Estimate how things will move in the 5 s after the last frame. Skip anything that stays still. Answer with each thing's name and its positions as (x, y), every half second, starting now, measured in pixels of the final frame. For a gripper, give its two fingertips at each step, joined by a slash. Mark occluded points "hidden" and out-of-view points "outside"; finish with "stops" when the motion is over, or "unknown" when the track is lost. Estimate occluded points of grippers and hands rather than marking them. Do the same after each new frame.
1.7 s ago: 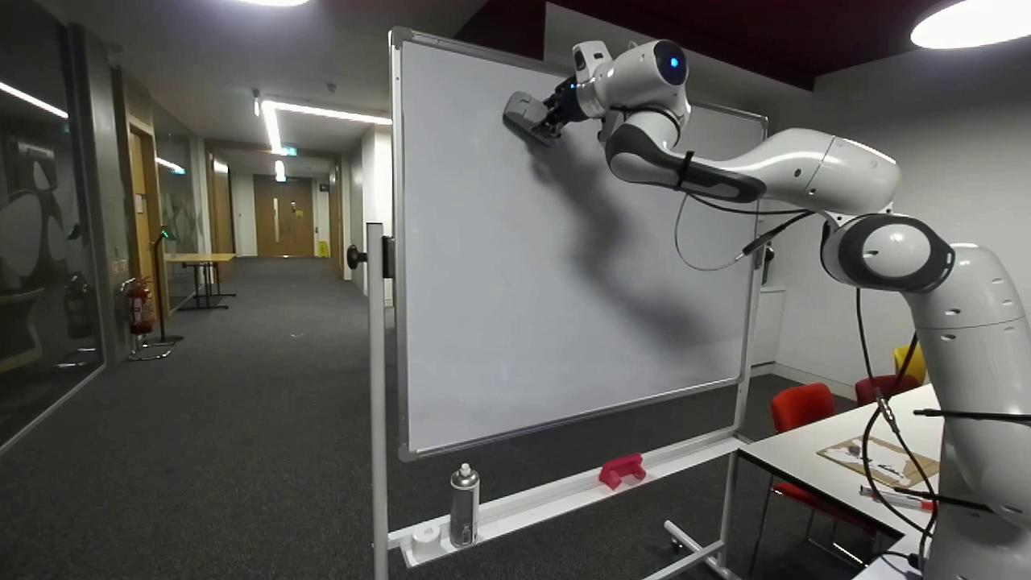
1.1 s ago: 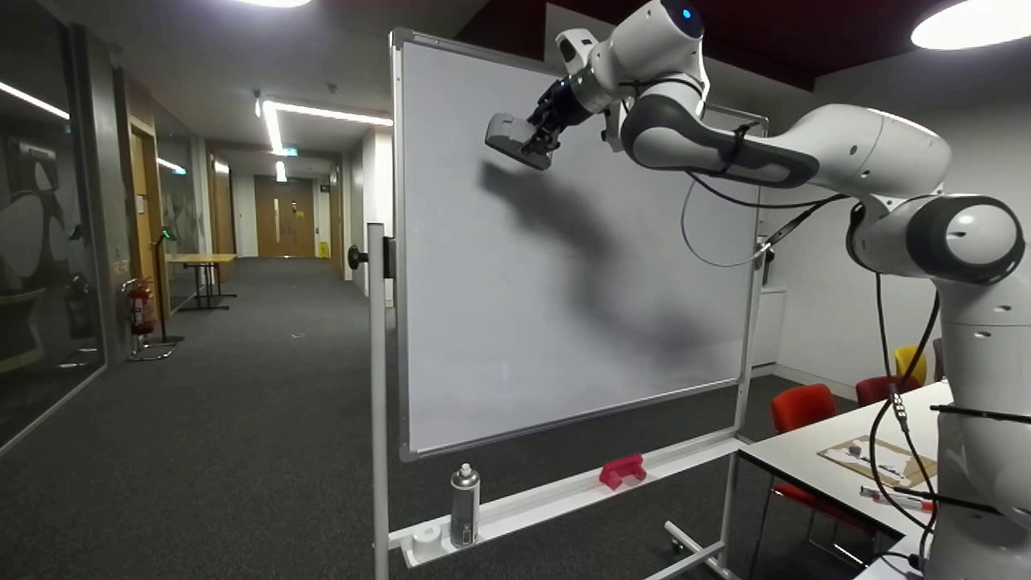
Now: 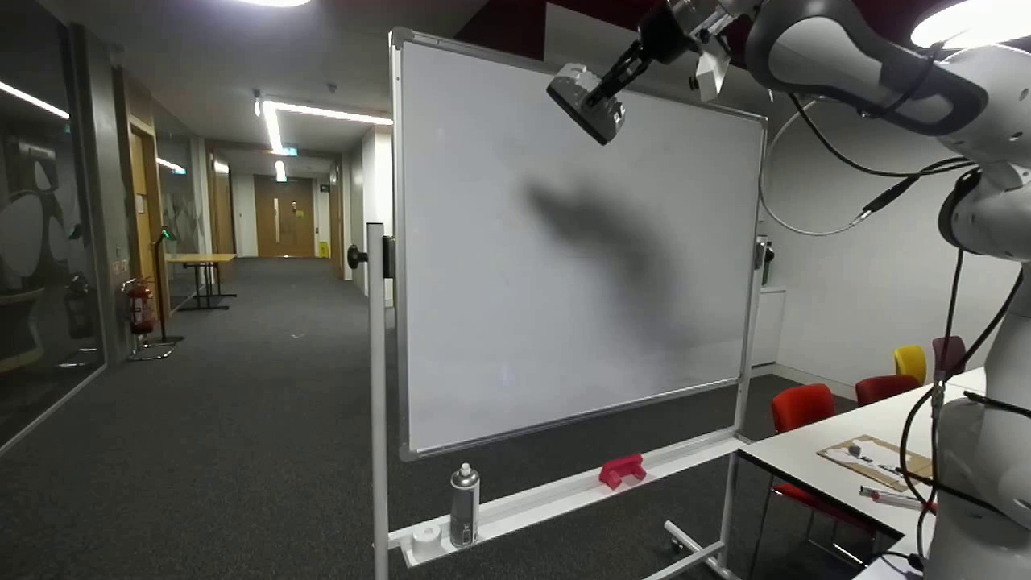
grey whiteboard eraser: (585, 105) (601, 105) (626, 140) (650, 177) (667, 204) (669, 210) (671, 217) (699, 241) (733, 263) (765, 276) (795, 286)
gripper: (596, 90)/(586, 104) (614, 91)/(601, 100) (623, 111)/(608, 118) (663, 169)/(645, 175) (680, 196)/(661, 202) (676, 198)/(658, 204) (678, 204)/(659, 210) (706, 231)/(686, 235) (751, 259)/(728, 260) (753, 261)/(730, 262) (774, 271)/(750, 271)

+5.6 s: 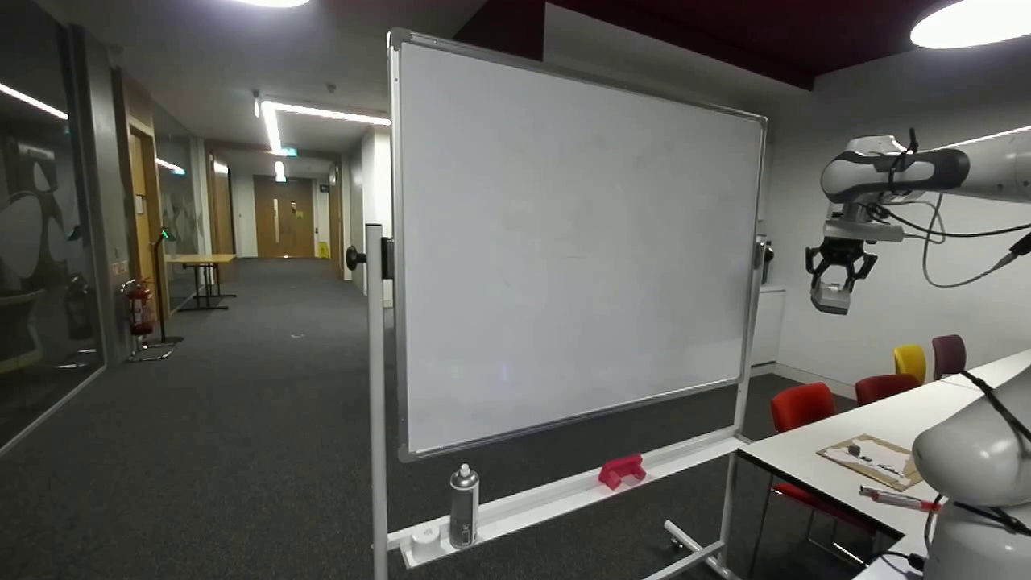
grey whiteboard eraser: (831, 298) (830, 306) (828, 316) (826, 329) (823, 341) (823, 365) (825, 391) (821, 405) (817, 420) (818, 436) (818, 446)
gripper: (844, 294)/(818, 291) (842, 295)/(816, 292) (842, 313)/(817, 310) (839, 329)/(815, 326) (838, 330)/(814, 327) (839, 371)/(817, 369) (840, 383)/(818, 382) (828, 403)/(807, 399) (830, 420)/(809, 415) (831, 429)/(810, 424) (830, 447)/(809, 443)

